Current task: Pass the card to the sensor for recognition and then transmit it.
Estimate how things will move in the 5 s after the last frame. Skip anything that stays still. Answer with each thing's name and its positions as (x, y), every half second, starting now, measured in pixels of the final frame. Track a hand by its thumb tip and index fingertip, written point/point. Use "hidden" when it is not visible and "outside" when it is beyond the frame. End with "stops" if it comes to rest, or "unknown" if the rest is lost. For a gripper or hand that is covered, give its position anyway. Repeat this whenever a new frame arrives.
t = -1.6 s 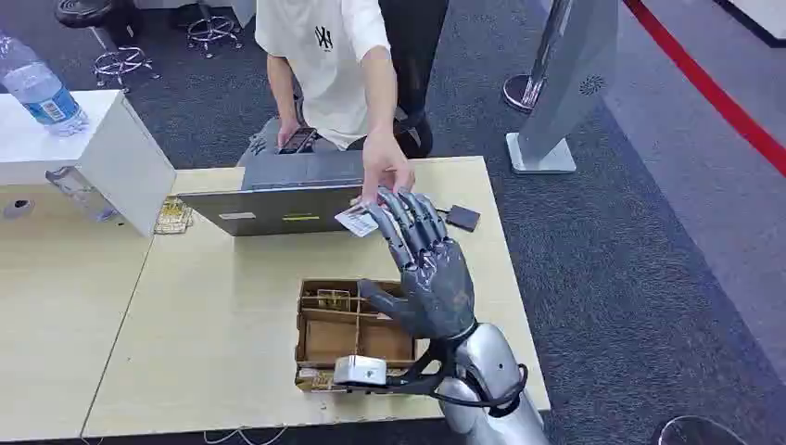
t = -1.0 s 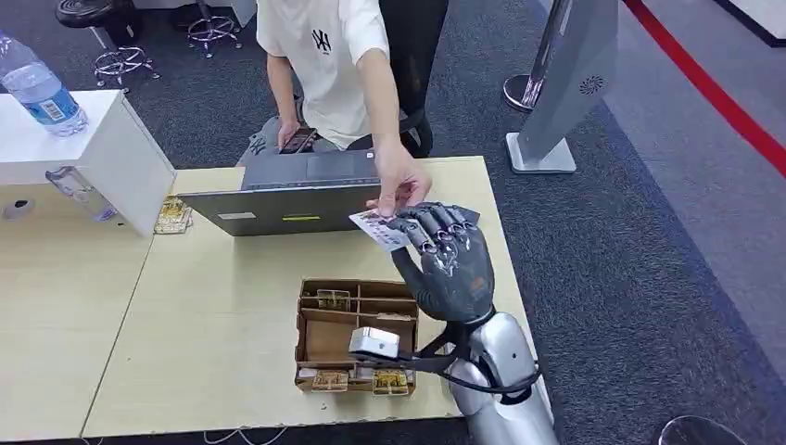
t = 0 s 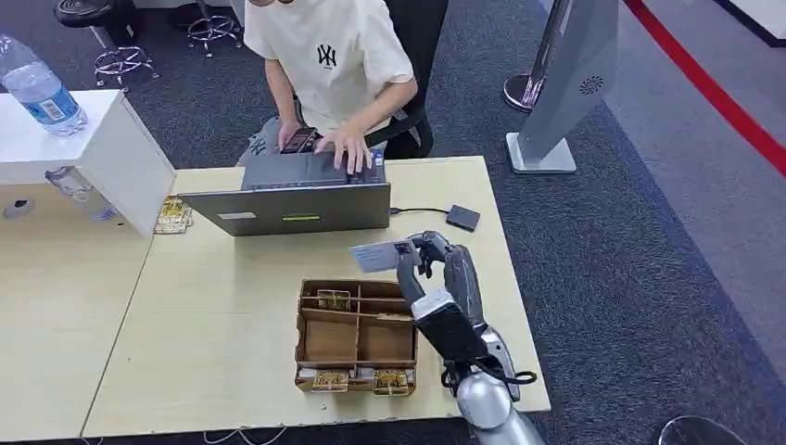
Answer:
white ID card: (376, 256) (416, 278) (456, 300) (484, 319) (485, 334) (474, 346) (467, 348) (464, 350) (463, 353) (481, 355) (493, 355)
robot hand: (404, 256)/(399, 246) (442, 277)/(437, 266) (480, 299)/(476, 287) (504, 315)/(501, 303) (501, 324)/(497, 314) (488, 331)/(482, 322) (479, 336)/(471, 325) (477, 338)/(469, 327) (476, 339)/(469, 328) (489, 339)/(484, 325) (499, 339)/(493, 323)
human hand on the right: (318, 150)/(338, 166) (325, 151)/(345, 168) (332, 152)/(353, 170) (336, 153)/(358, 171) stops

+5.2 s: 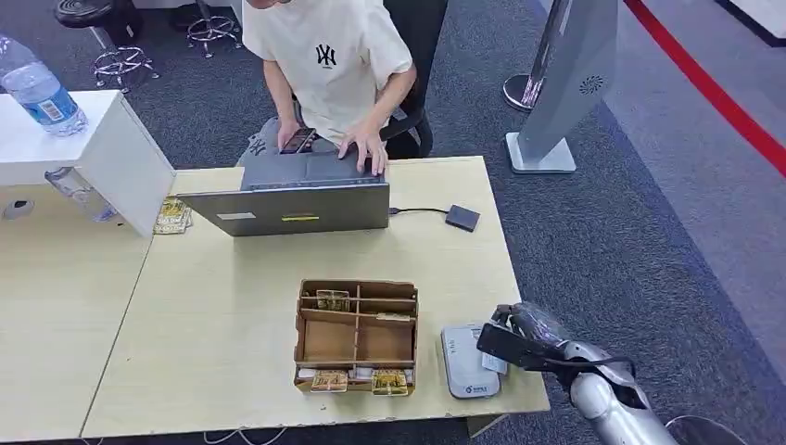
white ID card: (495, 354) (489, 305) (494, 264) (425, 188) (425, 173) (425, 159) (422, 150) (418, 164) (417, 170) stops
robot hand: (501, 339)/(495, 322) (502, 293)/(499, 279) (512, 254)/(506, 243) (445, 173)/(437, 163) (443, 160)/(434, 149) (441, 146)/(431, 134) (438, 154)/(447, 124) (423, 206)/(457, 141) (410, 272)/(447, 195) (397, 310)/(411, 252) (392, 318)/(395, 276)
human hand on the left: (296, 132)/(281, 148) (296, 132)/(281, 148) (296, 132)/(281, 148) (296, 132)/(281, 148) (296, 132)/(281, 148) (296, 132)/(281, 148) (296, 132)/(281, 148) (296, 129)/(280, 145) (296, 126)/(282, 141) (297, 118)/(281, 132) (298, 115)/(281, 128)
human hand on the right: (339, 156)/(360, 171) (339, 156)/(360, 170) (339, 154)/(360, 170) (330, 160)/(357, 175) (374, 152)/(393, 162) (418, 144)/(429, 150) (419, 146)/(429, 156) (412, 161)/(428, 171) (408, 166)/(426, 176) (372, 152)/(386, 164) (348, 145)/(359, 158)

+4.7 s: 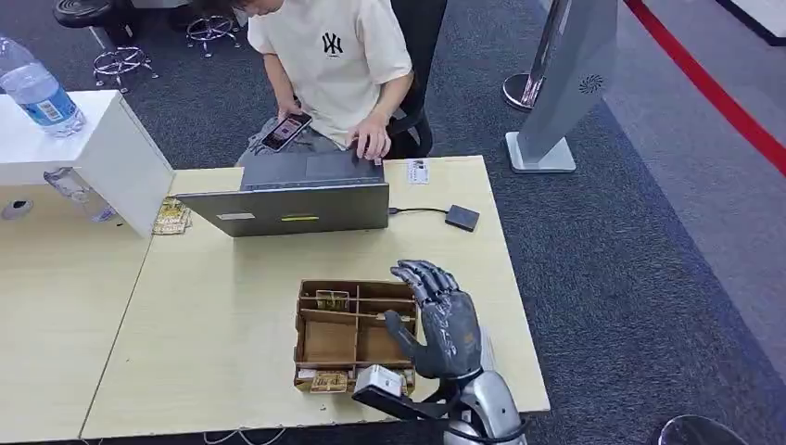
gold card: (393, 317) (393, 317) (393, 317) (393, 317) (393, 317) (393, 319) (393, 321) (409, 295) (424, 256) (407, 235) (376, 212)
black smartphone: (286, 132) (290, 133) (293, 135) (296, 137) (297, 138) (290, 133) (284, 128) (288, 112) (293, 104) (297, 105) (301, 105)
robot hand: (391, 315)/(393, 269) (393, 320)/(397, 281) (395, 325)/(400, 293) (396, 329)/(400, 302) (392, 328)/(391, 304) (394, 328)/(393, 309) (395, 327)/(394, 315) (413, 301)/(417, 289) (438, 265)/(444, 253) (419, 244)/(424, 232) (383, 220)/(388, 207)
human hand on the left: (298, 113)/(280, 127) (297, 117)/(281, 129) (296, 120)/(282, 132) (295, 123)/(283, 134) (295, 123)/(284, 135) (293, 119)/(278, 129) (290, 116)/(273, 123) (298, 98)/(284, 104) (305, 89)/(291, 97) stops
human hand on the right: (349, 143)/(360, 156) (347, 146)/(359, 160) (346, 150)/(358, 163) (345, 153)/(358, 167) (340, 153)/(352, 165) (318, 133)/(322, 143) (297, 113)/(291, 122) (291, 102)/(282, 122) (289, 95)/(286, 113) (305, 98)/(299, 114) (337, 102)/(330, 115)

